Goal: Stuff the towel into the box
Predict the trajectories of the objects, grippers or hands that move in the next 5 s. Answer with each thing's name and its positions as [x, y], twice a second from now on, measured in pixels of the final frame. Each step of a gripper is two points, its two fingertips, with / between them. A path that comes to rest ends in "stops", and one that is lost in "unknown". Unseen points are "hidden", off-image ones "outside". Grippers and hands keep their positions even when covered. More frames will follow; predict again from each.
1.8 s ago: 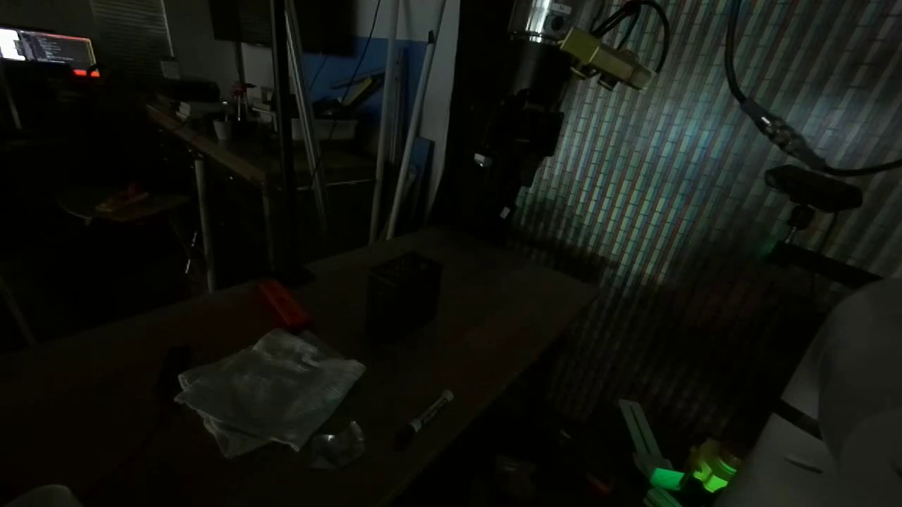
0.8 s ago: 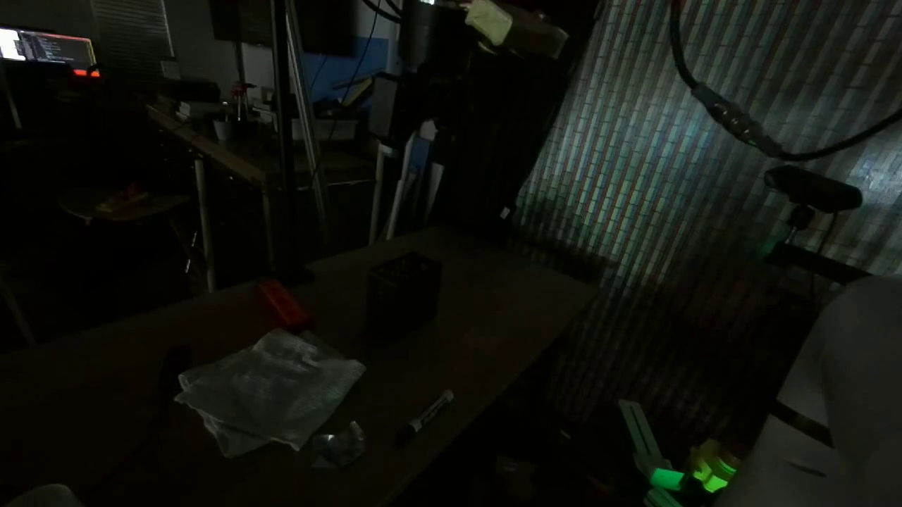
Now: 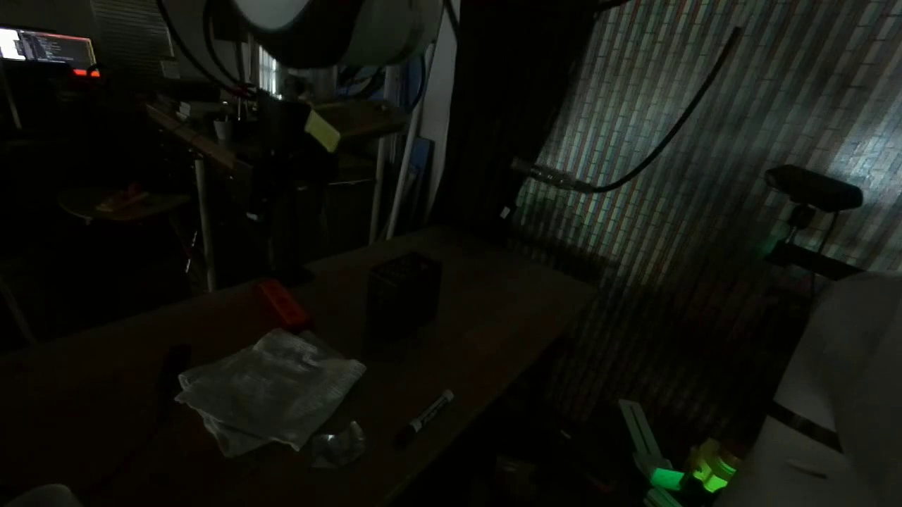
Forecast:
white towel: [271, 392] [271, 392] [271, 392] [270, 394] [269, 402] [268, 409] [265, 392] [315, 291] [398, 245] [408, 253] [409, 265]
gripper: [314, 207]/[268, 230] [277, 284]/[235, 321] [274, 340]/[237, 383] [280, 371]/[245, 411] [263, 387]/[246, 403] [256, 396]/[251, 400] [265, 360]/[259, 364] [320, 263]/[315, 266] [406, 218]/[402, 220] [410, 221]/[407, 223] [404, 249]/[401, 252]

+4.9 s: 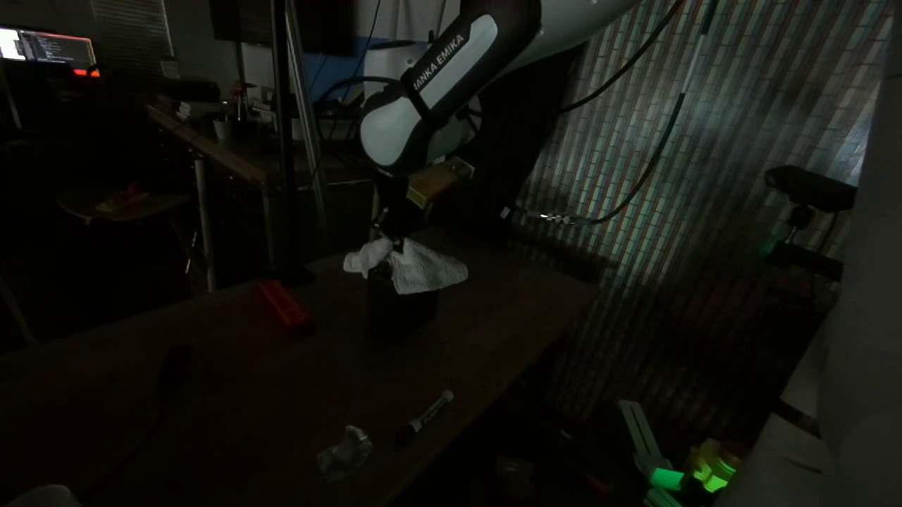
gripper: [403, 247]/[400, 250] [407, 255]/[404, 257] [408, 262]/[406, 265] [413, 273]/[410, 275] [408, 279]/[405, 281] [387, 301]/[383, 303] [388, 300]/[382, 302] [401, 248]/[376, 257] [403, 224]/[382, 232] [405, 245]/[404, 246] [402, 259]/[401, 259]

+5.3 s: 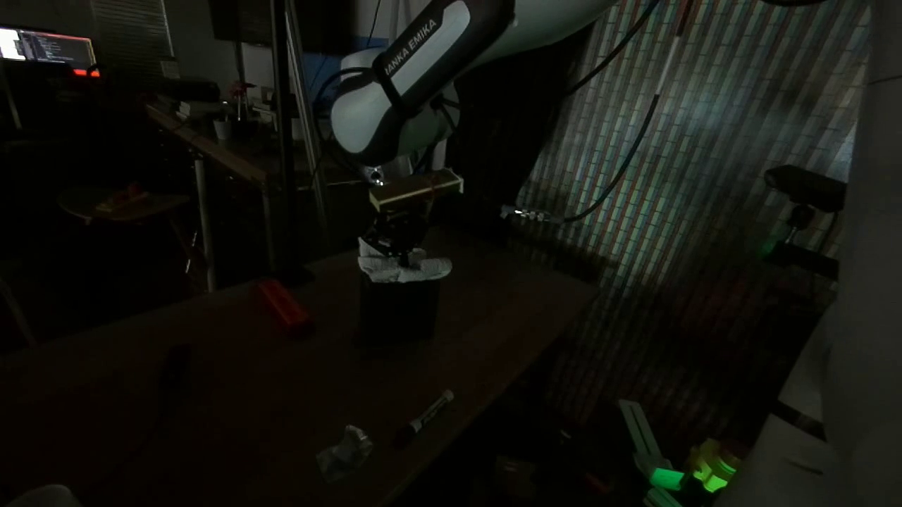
white towel: [402, 268] [400, 274] [400, 284] hidden hidden [392, 294] [392, 294] [392, 294] [392, 296] [392, 299] hidden
gripper: [406, 270]/[405, 270] [408, 284]/[408, 284] [408, 296]/[408, 296] [407, 309]/[406, 309] [401, 308]/[401, 308] [395, 265]/[395, 265] [377, 237]/[376, 237] [364, 248]/[364, 248] [371, 264]/[370, 264] [374, 272]/[374, 272] [384, 284]/[383, 284]

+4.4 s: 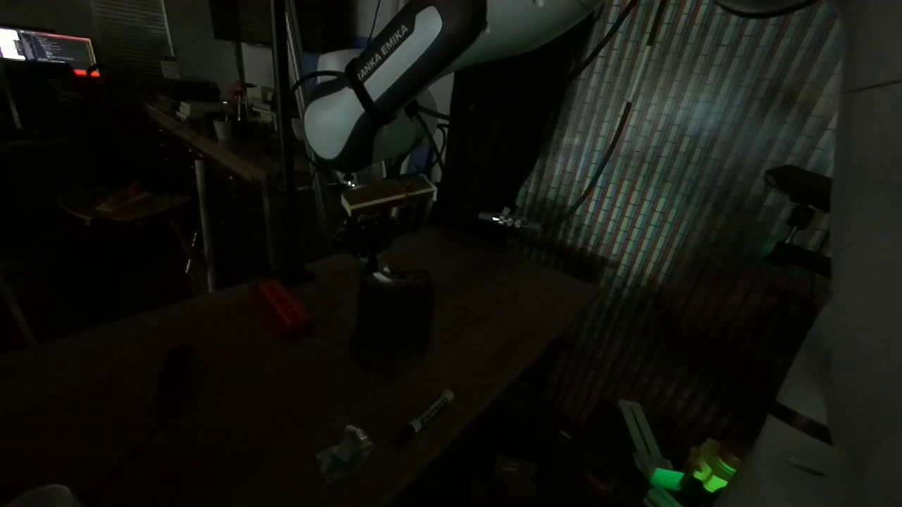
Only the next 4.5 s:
gripper: [373, 270]/[373, 270] [383, 282]/[382, 282] [386, 292]/[385, 292] [390, 301]/[390, 302] [404, 310]/[403, 310] [403, 317]/[403, 317] [400, 322]/[400, 322] [405, 315]/[404, 315] [424, 280]/[424, 280] [441, 251]/[440, 251]

